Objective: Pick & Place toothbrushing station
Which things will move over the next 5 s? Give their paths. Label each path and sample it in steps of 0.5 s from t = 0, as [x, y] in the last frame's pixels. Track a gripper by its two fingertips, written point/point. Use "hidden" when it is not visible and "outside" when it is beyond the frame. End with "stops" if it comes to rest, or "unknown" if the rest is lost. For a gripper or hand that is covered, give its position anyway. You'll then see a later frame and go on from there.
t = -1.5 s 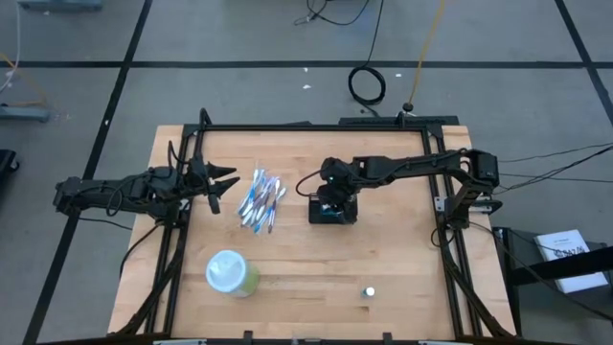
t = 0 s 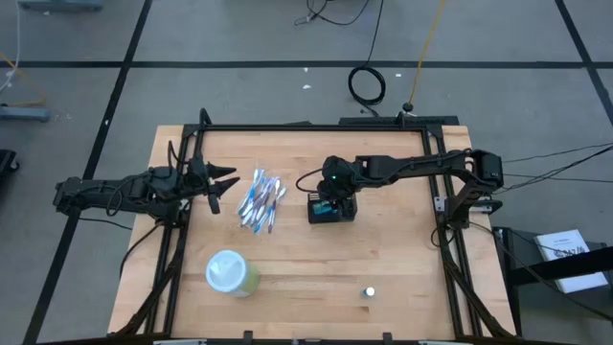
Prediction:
robot's right gripper: [323, 205]/[321, 197] [325, 200]/[323, 192] [344, 232]/[341, 223] [366, 277]/[361, 268] [365, 303]/[361, 289] [369, 304]/[366, 289] [367, 297]/[365, 282] [370, 298]/[368, 284] [368, 298]/[366, 288] [370, 299]/[369, 293] [358, 274]/[357, 267]

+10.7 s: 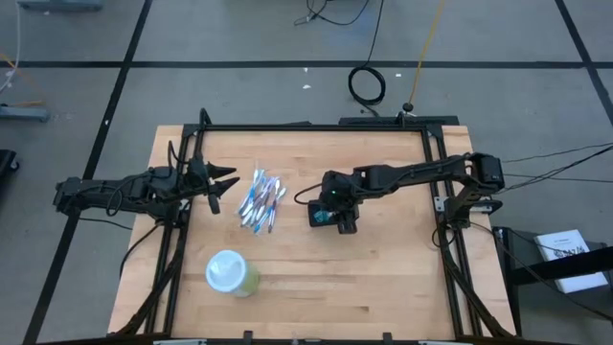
robot's left gripper: [237, 170]/[240, 178] [237, 170]/[240, 178] [237, 170]/[240, 178] [237, 170]/[240, 178] [237, 170]/[240, 178] [237, 170]/[240, 178] [237, 170]/[240, 178] [237, 170]/[240, 178] [237, 165]/[240, 173] [230, 149]/[235, 155] [242, 150]/[252, 155]
robot's right gripper: [328, 220]/[327, 210] [327, 213]/[325, 201] [341, 204]/[339, 192] [361, 203]/[359, 191] [380, 193]/[379, 182] [391, 191]/[391, 179] [400, 192]/[400, 181] [399, 181]/[402, 170] stops

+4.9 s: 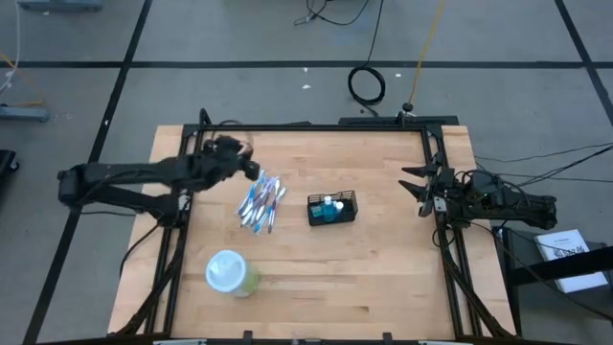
wrapped blue and white toothbrush: [248, 192] [248, 192] [248, 191] [247, 190] [247, 190] [263, 183] [280, 176] [293, 178] [304, 181] [309, 186] [310, 191]
robot's left gripper: [243, 147]/[252, 151] [248, 168]/[256, 171] [251, 174]/[259, 177] [251, 173]/[259, 176] [252, 173]/[259, 176] [258, 171]/[259, 171] [281, 154]/[281, 154] [297, 169]/[298, 169] [301, 178]/[301, 178] [310, 180]/[310, 180] [311, 186]/[311, 186]

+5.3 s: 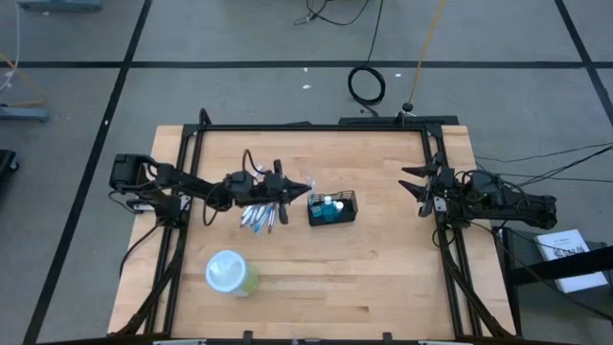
robot's left gripper: [311, 188]/[311, 188] [315, 192]/[315, 192] [316, 190]/[316, 190] [314, 180]/[316, 188] [310, 171]/[314, 184] [264, 151]/[275, 160] [252, 168]/[263, 174] [248, 170]/[259, 174] [239, 170]/[250, 174] [244, 169]/[256, 173] [247, 172]/[258, 178]

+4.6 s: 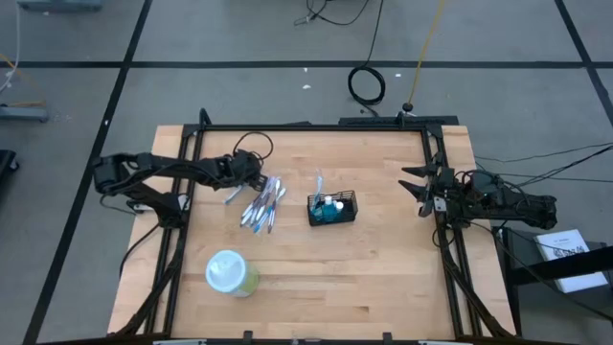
wrapped blue and white toothbrush: [241, 187] [241, 188] [242, 188] [253, 178] [277, 164] [303, 180] [317, 187] stops
robot's left gripper: [246, 170]/[257, 175] [247, 174]/[258, 179] [252, 176]/[257, 179] [257, 167]/[258, 167] [289, 153]/[289, 153] [309, 173]/[309, 174] [323, 182]/[323, 183] [327, 182]/[327, 183] stops

